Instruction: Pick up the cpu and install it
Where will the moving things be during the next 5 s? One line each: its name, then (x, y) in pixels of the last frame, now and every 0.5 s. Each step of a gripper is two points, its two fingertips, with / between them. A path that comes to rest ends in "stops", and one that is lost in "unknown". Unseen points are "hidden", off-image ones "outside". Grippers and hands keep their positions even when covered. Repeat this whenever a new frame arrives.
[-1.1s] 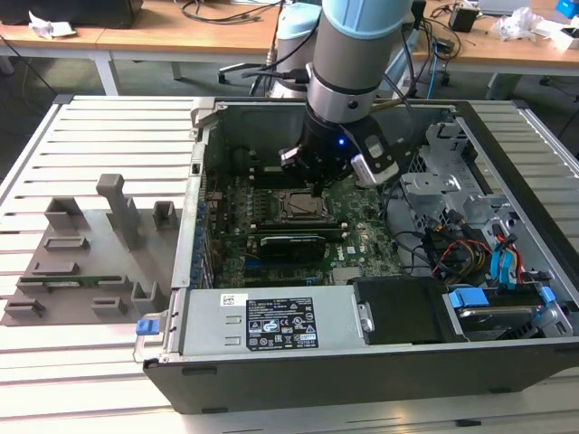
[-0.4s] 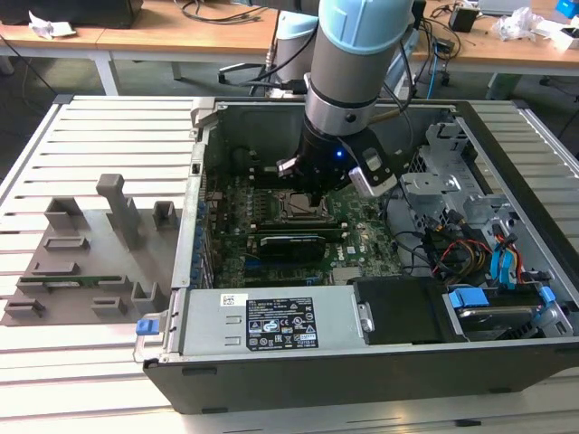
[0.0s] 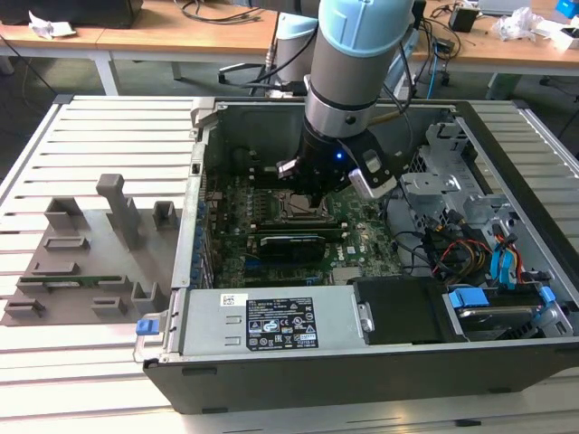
gripper: (314, 204)/(313, 204) (312, 210)/(312, 210) (309, 213)/(308, 213) (297, 218)/(296, 218) (283, 220)/(283, 220) (277, 220)/(277, 220) (277, 220)/(277, 220) (277, 220)/(277, 220) (281, 216)/(281, 216) stops

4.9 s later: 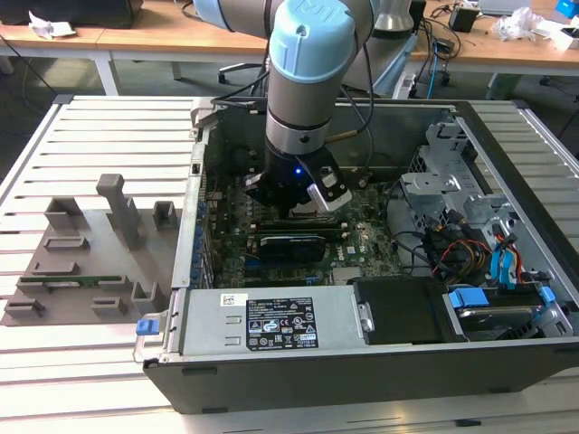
gripper: (283, 216)/(283, 216) (286, 215)/(286, 215) (289, 215)/(289, 215) (293, 215)/(293, 215) (301, 212)/(300, 212) (304, 209)/(303, 209) (305, 206)/(304, 206) (305, 202)/(305, 202) (306, 195)/(306, 195) (307, 184)/(307, 184) (309, 171)/(309, 171)

